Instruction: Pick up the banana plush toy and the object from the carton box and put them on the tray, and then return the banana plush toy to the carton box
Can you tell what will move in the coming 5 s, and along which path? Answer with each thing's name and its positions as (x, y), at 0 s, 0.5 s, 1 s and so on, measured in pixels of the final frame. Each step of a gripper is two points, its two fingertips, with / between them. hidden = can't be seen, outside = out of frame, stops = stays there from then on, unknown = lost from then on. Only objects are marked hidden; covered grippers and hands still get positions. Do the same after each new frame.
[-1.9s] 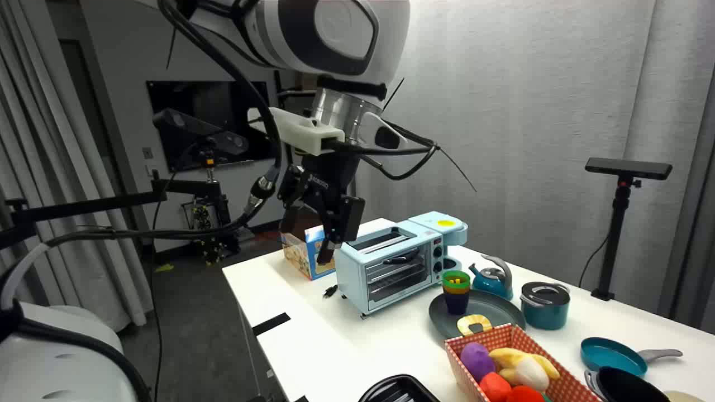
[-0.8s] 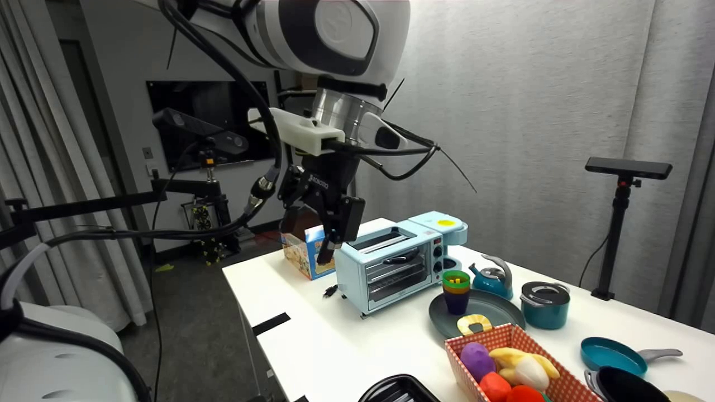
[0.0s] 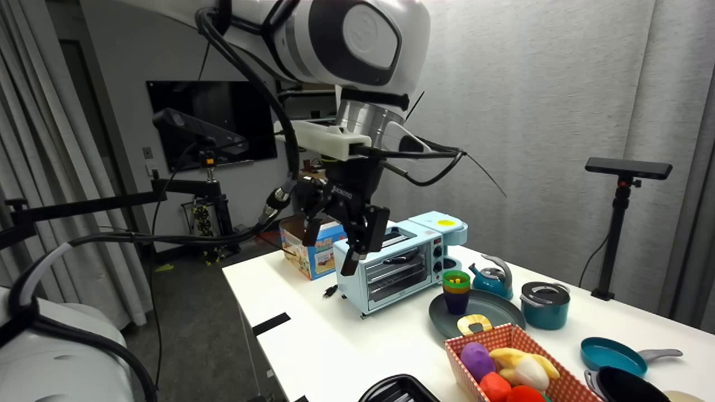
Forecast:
gripper: (348, 274)/(312, 248) (421, 275)/(379, 253) (463, 275)/(417, 256) (465, 278)/(418, 259) (499, 299)/(447, 276) (518, 308)/(467, 284) (536, 327)/(480, 301) (550, 333)/(494, 314) (548, 332)/(499, 322) (552, 328)/(509, 326) (552, 330)/(508, 328)

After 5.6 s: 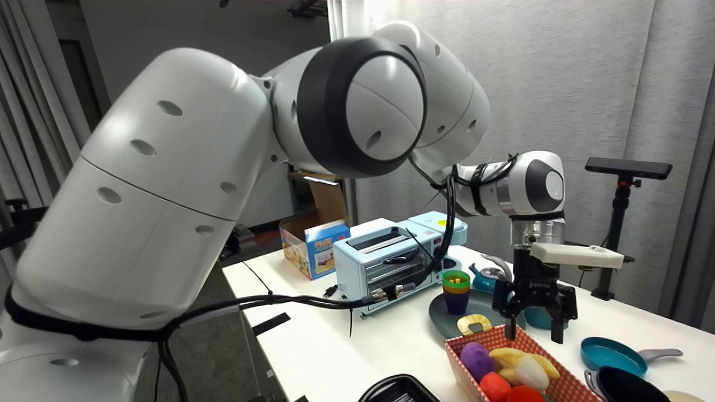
banana plush toy: (524, 367) (524, 367) (523, 367) (516, 365) (499, 351) (489, 347) (482, 349) (475, 351) (477, 350) (465, 356) (452, 362)
green plush toy: hidden hidden hidden hidden (516, 384) (510, 382) (500, 380) (490, 377) stops
red checkered carton box: (518, 377) (518, 377) (517, 378) (514, 379) (512, 379) (507, 378) (501, 378) (495, 378) stops
yellow pineapple ring toy: (474, 325) (473, 325) (472, 325) (470, 325) (466, 326) (459, 327) (448, 327) (438, 328) stops
gripper: (558, 344)/(514, 342) (563, 362)/(522, 358) (557, 374)/(520, 367) (531, 381)/(516, 377) (510, 362)/(504, 360) (480, 349)/(474, 348) (467, 352)/(461, 351) (475, 349)/(469, 350) (485, 347)/(479, 348) (468, 361)/(462, 360) (454, 364)/(448, 363)

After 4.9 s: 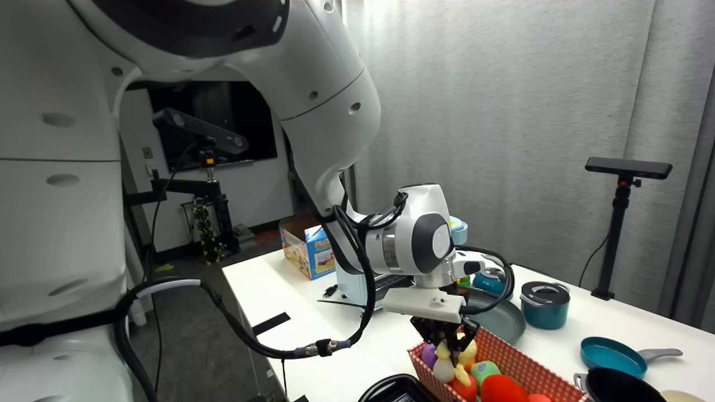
banana plush toy: (452, 362) (448, 363) (440, 370) (412, 372) (391, 374) (385, 387) (387, 398) stops
gripper: (454, 364)/(448, 363) (448, 366)/(443, 364) (441, 371)/(435, 369) (414, 377)/(409, 374) (391, 380)/(385, 376) (398, 382)/(376, 366) (402, 375)/(366, 347) (403, 373)/(366, 346) (409, 374)/(372, 348) (499, 359)/(450, 341) (520, 335)/(472, 322)

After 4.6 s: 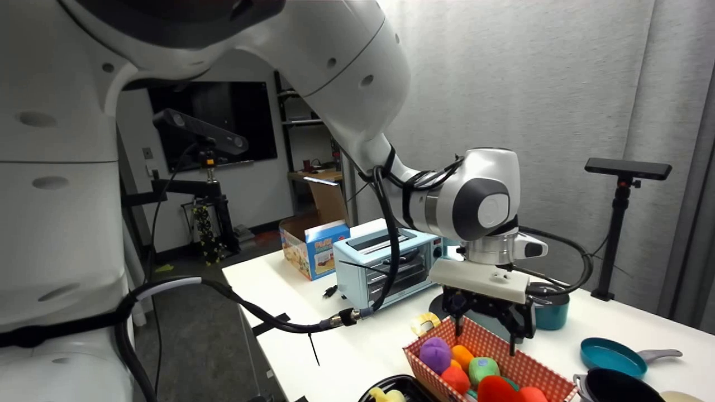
green plush toy: (484, 371) (484, 371) (484, 371) (484, 371) (484, 371) (484, 372) (484, 371) (484, 370) (481, 369) (478, 369) (469, 375)
gripper: (510, 354)/(461, 337) (518, 333)/(471, 322) (506, 339)/(463, 327) (506, 355)/(464, 339) (509, 373)/(467, 353) (505, 380)/(472, 363) (494, 375)/(484, 370) (489, 367)/(482, 363) (489, 358)/(481, 356) (483, 360)/(475, 357) (474, 369)/(466, 367)

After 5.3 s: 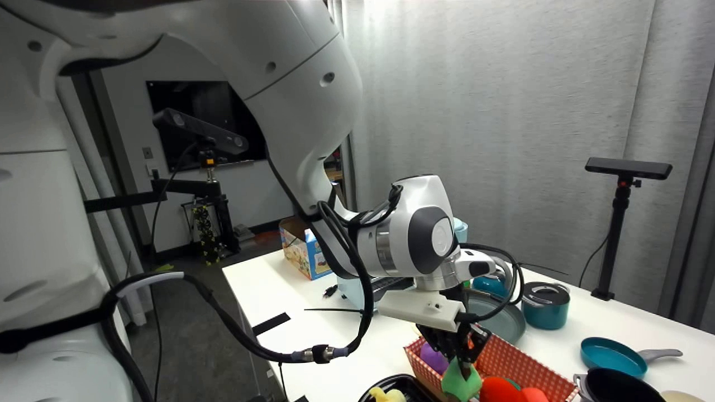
green plush toy: (461, 381) (443, 387) (430, 390) hidden hidden hidden hidden hidden hidden hidden hidden
gripper: (466, 375)/(458, 373) (450, 384)/(442, 380) (435, 389)/(429, 384) (435, 395)/(421, 385) (444, 398)/(412, 373) (446, 394)/(411, 367) (446, 394)/(411, 367) (447, 392)/(412, 366) (436, 381)/(403, 356) (398, 391)/(369, 362) (398, 393)/(371, 361)

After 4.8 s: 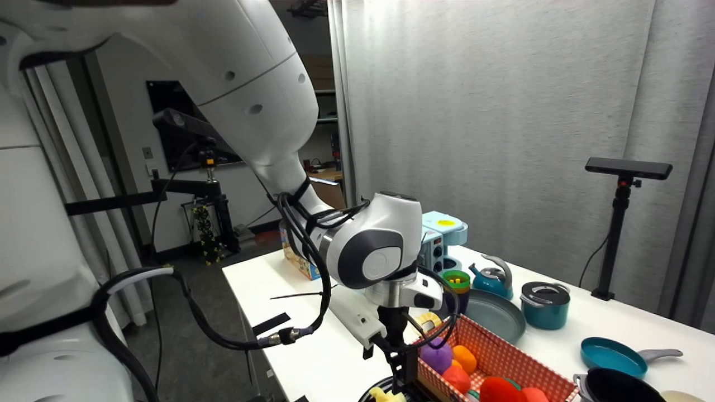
banana plush toy: (388, 400) (388, 400) (388, 400) (388, 400) (387, 398) (390, 387) (407, 353) (436, 314) (462, 307) (477, 332) (480, 348)
gripper: (396, 390)/(369, 359) (401, 400)/(373, 367) outside/(379, 378) outside/(380, 397) outside (395, 401)/(390, 397) (412, 355)/(406, 351) (445, 304)/(440, 300) (471, 298)/(465, 295) (489, 324)/(483, 321) (499, 340)/(474, 326)

